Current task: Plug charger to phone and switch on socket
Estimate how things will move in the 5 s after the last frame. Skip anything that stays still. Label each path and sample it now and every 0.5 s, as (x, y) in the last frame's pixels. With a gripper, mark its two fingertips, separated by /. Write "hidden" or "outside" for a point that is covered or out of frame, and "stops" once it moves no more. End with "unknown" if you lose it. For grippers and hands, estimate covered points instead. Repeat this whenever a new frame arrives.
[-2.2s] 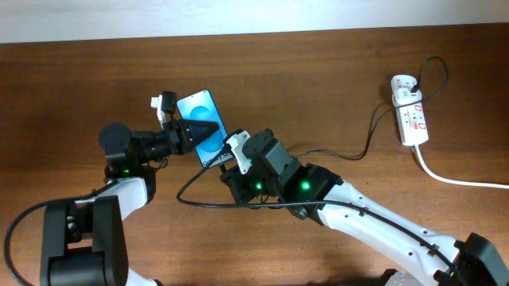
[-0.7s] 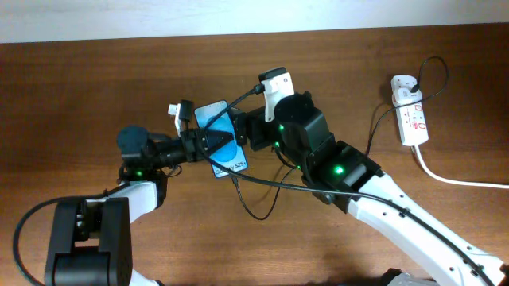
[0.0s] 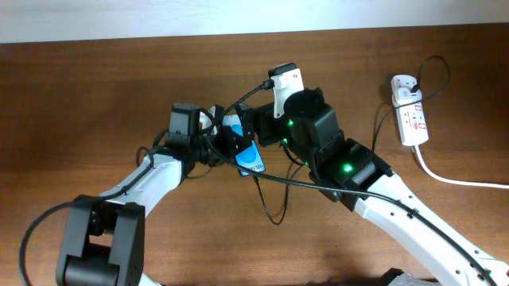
robot's left gripper: (250, 142)/(250, 142) (252, 142)/(253, 142) (251, 151)/(254, 150) (242, 153)/(264, 142) (212, 151)/(241, 138) (175, 127)/(211, 117) (79, 173)/(132, 154) (73, 249)/(129, 231) outside/(102, 276) outside outside
robot's right gripper: (238, 104)/(278, 91) (237, 104)/(277, 90) (234, 107)/(274, 92) (228, 113)/(266, 97) (254, 92)/(293, 87) (357, 85)/(392, 104) (385, 92)/(419, 116) (391, 99)/(425, 124) (389, 100)/(423, 125) (386, 100)/(419, 125) (435, 114)/(454, 135)

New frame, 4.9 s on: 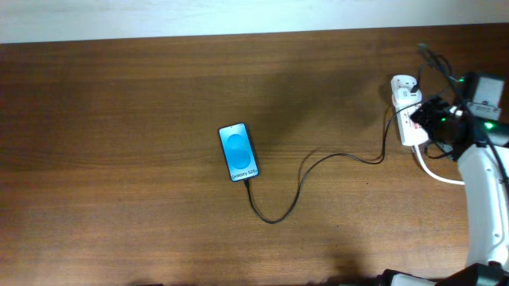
robot's left gripper: outside (32, 273)/(79, 244) (105, 195)/(140, 176) (113, 195)/(146, 177) stops
robot's right gripper: (424, 114)/(446, 137) (445, 107)/(458, 127) (445, 105)/(458, 126) (433, 134)/(433, 134) (419, 161)/(419, 161) (422, 146)/(422, 146) (442, 129)/(442, 129) (426, 112)/(426, 112) (416, 106)/(416, 106) stops

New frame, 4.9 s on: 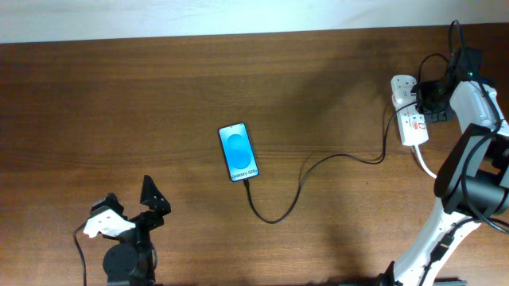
robot's right gripper: (419, 106)/(419, 106) (405, 109)/(405, 109) (422, 102)/(422, 102) (422, 106)/(422, 106) (417, 107)/(417, 107) (452, 125)/(452, 125) (475, 127)/(506, 147) (481, 238)/outside (413, 205)/(473, 208) (366, 167)/(410, 159) (361, 171)/(402, 170)

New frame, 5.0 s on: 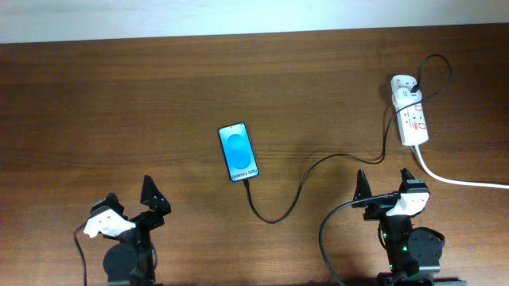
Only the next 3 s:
robot's left gripper: (113, 195)/(146, 177) (113, 195)/(146, 177) (113, 194)/(149, 178) (127, 184)/(170, 182) stops

